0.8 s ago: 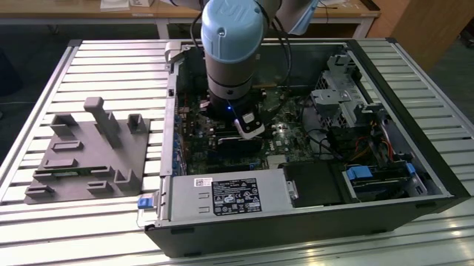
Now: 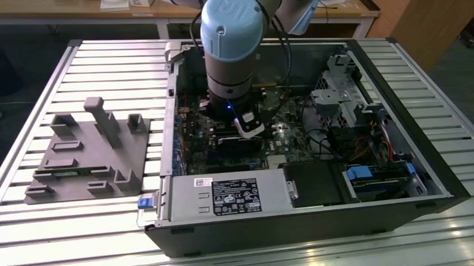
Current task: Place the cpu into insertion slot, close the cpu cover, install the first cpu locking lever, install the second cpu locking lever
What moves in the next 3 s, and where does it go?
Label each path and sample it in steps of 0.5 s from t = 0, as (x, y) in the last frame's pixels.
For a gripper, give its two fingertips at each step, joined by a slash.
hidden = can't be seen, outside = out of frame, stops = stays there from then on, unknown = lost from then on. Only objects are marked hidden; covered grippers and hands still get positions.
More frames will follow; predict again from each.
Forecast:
gripper: (229, 127)/(229, 127) (230, 124)/(229, 124) (231, 122)/(231, 122) (235, 121)/(234, 121) (240, 123)/(240, 123) (243, 124)/(242, 124) (244, 121)/(243, 121)

